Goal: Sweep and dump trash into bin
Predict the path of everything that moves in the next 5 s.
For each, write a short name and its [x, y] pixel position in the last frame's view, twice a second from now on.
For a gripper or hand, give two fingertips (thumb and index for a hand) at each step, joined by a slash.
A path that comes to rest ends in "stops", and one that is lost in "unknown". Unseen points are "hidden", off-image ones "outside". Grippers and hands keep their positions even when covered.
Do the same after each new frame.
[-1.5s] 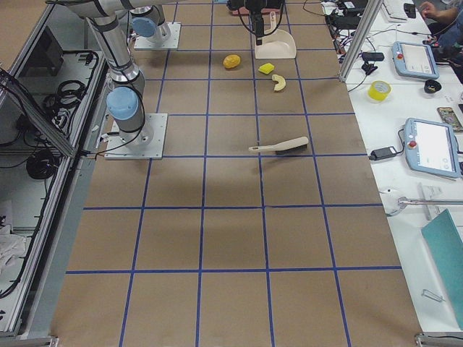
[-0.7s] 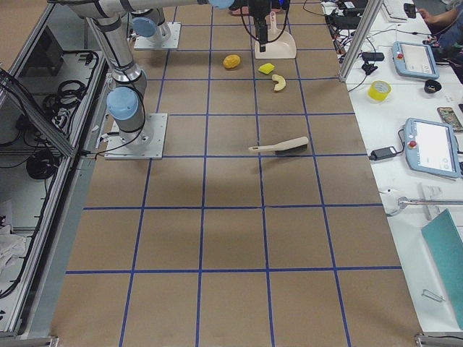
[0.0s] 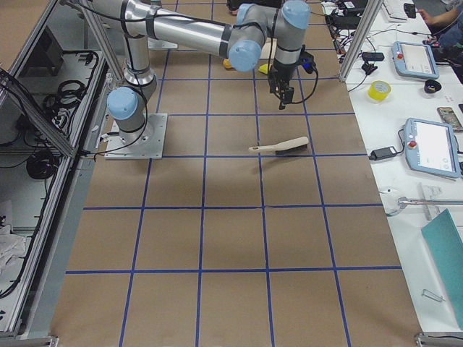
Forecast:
cream hand brush with black bristles: [281, 147] [281, 147] [281, 147] [281, 147] [282, 145] [283, 142] [282, 135] [277, 122] [272, 108] [268, 96] [264, 85]
pale curved peel piece: hidden hidden hidden [279, 82] hidden hidden hidden hidden hidden [279, 80] [280, 72]
robot's left gripper: outside outside outside [278, 5]/[264, 10] [284, 13]/[270, 15] [280, 20]/[266, 21] [279, 19]/[266, 20] [278, 21]/[264, 22] [273, 23]/[266, 24] stops
robot's right gripper: [273, 93]/[281, 108] [267, 127]/[276, 142] [258, 139]/[266, 152] [256, 143]/[264, 155] [257, 147]/[262, 154] [260, 147]/[262, 151] [262, 138]/[263, 142] [258, 120]/[259, 124] [252, 101]/[252, 104] [247, 94]/[248, 97] [246, 87]/[246, 90]

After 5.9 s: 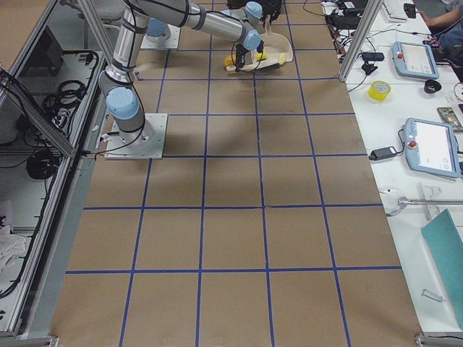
cream hand brush with black bristles: [257, 66] [260, 55] [261, 49] [251, 51] [232, 58] [221, 60] [217, 59] [215, 57] [221, 54] [226, 51] [233, 48]
beige dustpan: [273, 46] [272, 46] [272, 45] [269, 42] [264, 37] [259, 36] [254, 37] [250, 38] stops
orange potato-shaped lump: [231, 61] [231, 58] [231, 56] [232, 56] [232, 55] [232, 55] [232, 55] [233, 54] [236, 51] [239, 47] [242, 45]
yellow sponge piece: [261, 56] [262, 52] [262, 49] [259, 47] [254, 41] [249, 40] [244, 41] [241, 41] stops
pale curved peel piece: [280, 59] [281, 57] [281, 55] [278, 53] [272, 49] [267, 48] [262, 50] stops
robot's left gripper: [269, 27]/[264, 27] [269, 26]/[264, 27] [270, 26]/[265, 26] [270, 21]/[265, 21] [266, 17]/[261, 17] [259, 18]/[254, 18] [253, 19]/[248, 19] stops
robot's right gripper: [236, 67]/[237, 70] [239, 55]/[239, 58] [242, 47]/[242, 50] [234, 47]/[234, 50] [214, 51]/[213, 53] [199, 48]/[197, 51] [194, 47]/[191, 50] [197, 47]/[195, 49] [200, 47]/[198, 50] [207, 47]/[205, 50] [218, 41]/[216, 44]

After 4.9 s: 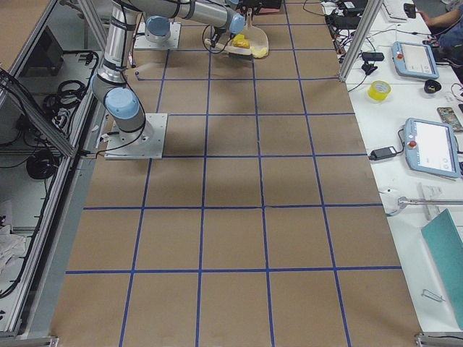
cream hand brush with black bristles: [231, 49] [238, 45] [239, 47] [240, 49] [252, 61] [269, 77] [276, 101] [273, 103] [259, 84] [247, 66] [245, 57]
robot's right gripper: [216, 43]/[214, 46] [221, 38]/[219, 41] [221, 39]/[220, 42] [221, 46]/[220, 49] [226, 52]/[225, 54] [245, 73]/[244, 76] [254, 101]/[255, 104] [251, 112]/[252, 116] [237, 81]/[238, 84] [222, 62]/[222, 64] [223, 53]/[222, 55]

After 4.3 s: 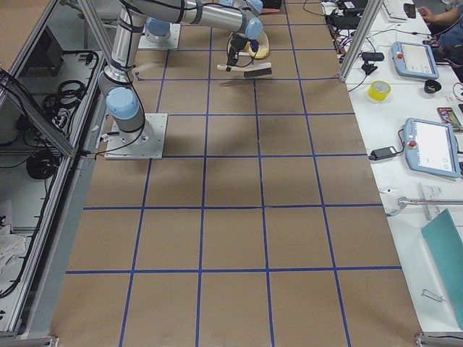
cream hand brush with black bristles: [247, 69] [246, 60] [245, 51] [243, 41] [253, 50] [264, 77] [275, 117] [280, 144] stops
beige dustpan: [248, 39] [248, 39] [248, 39] [248, 39] [249, 38] [253, 28] [258, 12] hidden hidden hidden hidden
orange potato-shaped lump: [242, 43] [241, 41] [240, 40] [240, 38] [240, 40] [243, 31] [247, 17] hidden hidden hidden hidden
yellow sponge piece: hidden hidden hidden [241, 34] [242, 35] [245, 26] [250, 12] hidden hidden hidden hidden
pale curved peel piece: [259, 51] [258, 49] [258, 46] [257, 44] [258, 43] [261, 33] [265, 17] hidden hidden hidden hidden
robot's left gripper: [252, 21]/[246, 21] [251, 21]/[246, 21] [252, 20]/[247, 20] [252, 20]/[247, 20] [252, 19]/[247, 19] [252, 15]/[247, 16] outside outside outside outside outside
robot's right gripper: [226, 67]/[227, 70] [220, 55]/[220, 57] [224, 48]/[224, 51] [224, 38]/[224, 41] [233, 45]/[233, 48] [246, 71]/[246, 74] [249, 116]/[249, 120] [253, 144]/[254, 149] [256, 147]/[256, 152] [254, 143]/[254, 148] [254, 142]/[255, 148]

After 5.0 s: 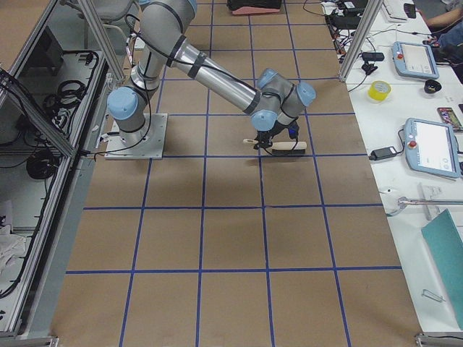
human hand on the left: [425, 17]/[420, 12] [425, 17]/[420, 13] [425, 17]/[420, 13] [426, 20]/[422, 15] [428, 24]/[424, 19] [427, 23]/[423, 19] [426, 21]/[421, 16] [423, 17]/[418, 12] [421, 14]/[415, 8] stops
human hand on the right: outside outside outside outside [445, 110]/[440, 113] [451, 115]/[446, 119] [455, 119]/[450, 123] [456, 121]/[451, 125] stops
robot's left gripper: outside outside outside outside outside outside outside outside outside [275, 10]/[269, 11] [276, 17]/[271, 18]
robot's right gripper: [254, 142]/[255, 148] [260, 134]/[261, 148] [271, 104]/[273, 118] [269, 63]/[268, 76] [262, 52]/[261, 66] stops

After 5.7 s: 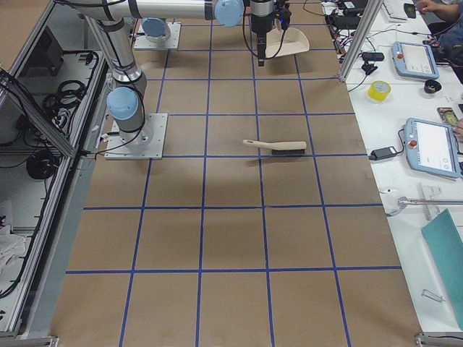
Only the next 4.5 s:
beige dustpan: [286, 40] [282, 41] [278, 42] [274, 43] stops
robot's right gripper: [262, 52]/[261, 65] [262, 52]/[261, 65] [262, 52]/[261, 65] [261, 46]/[260, 60] [259, 40]/[258, 55] stops

